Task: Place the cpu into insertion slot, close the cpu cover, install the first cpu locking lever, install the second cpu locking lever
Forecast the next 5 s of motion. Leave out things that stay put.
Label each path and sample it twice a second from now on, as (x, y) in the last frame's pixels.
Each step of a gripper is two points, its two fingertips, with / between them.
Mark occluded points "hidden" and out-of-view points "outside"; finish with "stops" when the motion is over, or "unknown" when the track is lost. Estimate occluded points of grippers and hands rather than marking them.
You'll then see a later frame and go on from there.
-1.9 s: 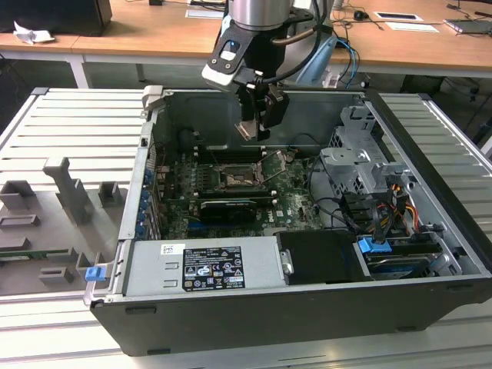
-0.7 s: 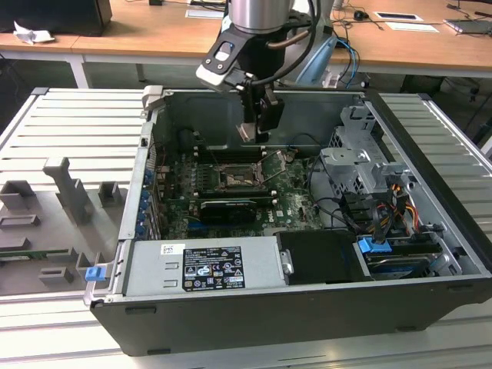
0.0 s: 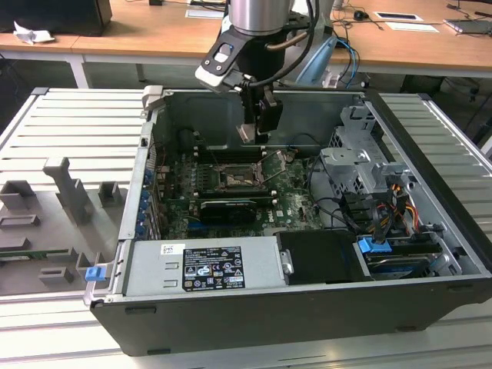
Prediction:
silver CPU chip: (251, 132) (251, 134) (251, 137) (251, 140) (251, 143) (250, 146) (249, 149) (248, 153) (248, 156) (247, 160) (246, 163)
gripper: (259, 146)/(251, 129) (258, 148)/(252, 131) (258, 150)/(253, 132) (257, 151)/(254, 134) (255, 154)/(252, 137) (254, 160)/(251, 143) (254, 164)/(251, 147) (253, 166)/(250, 149) (253, 168)/(250, 151) (252, 173)/(249, 156) (249, 179)/(247, 162)

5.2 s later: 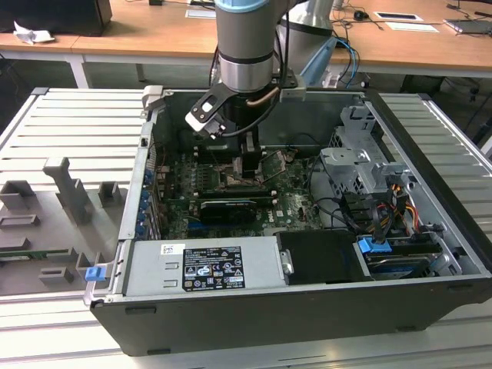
silver CPU chip: (245, 165) (245, 165) (244, 166) (243, 167) (242, 168) (242, 169) (241, 170) (241, 172) stops
gripper: (248, 179)/(246, 162) (247, 180)/(245, 163) (247, 180)/(244, 163) (246, 180)/(243, 163) (244, 181)/(242, 164) (242, 182)/(240, 166) (242, 183)/(240, 167) (242, 184)/(240, 168) stops

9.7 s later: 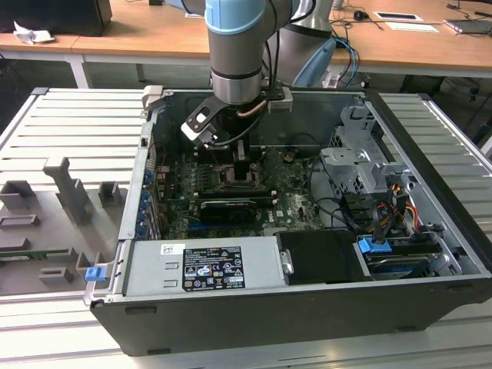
gripper: (241, 183)/(239, 168) (240, 177)/(240, 174) (240, 175)/(240, 175) (240, 175)/(240, 175) (240, 174)/(240, 174) (241, 173)/(241, 173) (244, 172)/(244, 171) (245, 171)/(245, 171) (245, 169)/(245, 169) stops

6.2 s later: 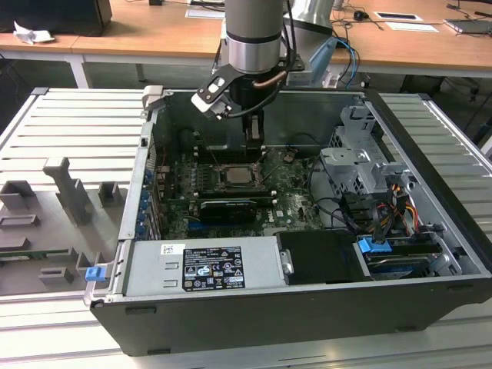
gripper: (251, 158)/(251, 158) (255, 156)/(255, 156) (256, 153)/(256, 153) (259, 153)/(259, 153) (262, 153)/(262, 153) (264, 153)/(264, 153) (266, 153)/(266, 153) (271, 153)/(271, 153) (274, 153)/(274, 153) (276, 153)/(276, 153) (279, 154)/(279, 154)

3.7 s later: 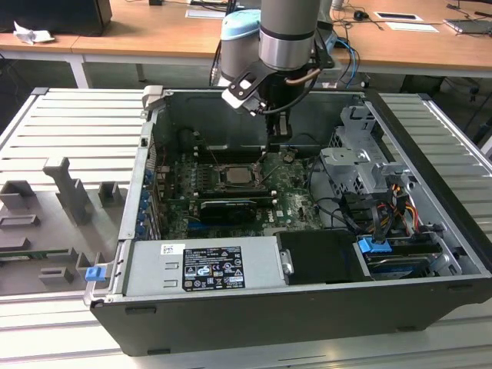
gripper: (273, 153)/(273, 153) (275, 153)/(275, 153) (278, 154)/(278, 153) (281, 154)/(281, 154) (284, 155)/(284, 155) (287, 156)/(287, 156) (287, 158)/(287, 158) (287, 160)/(287, 159) (286, 160)/(286, 160) (284, 160)/(284, 160) (281, 160)/(281, 160)

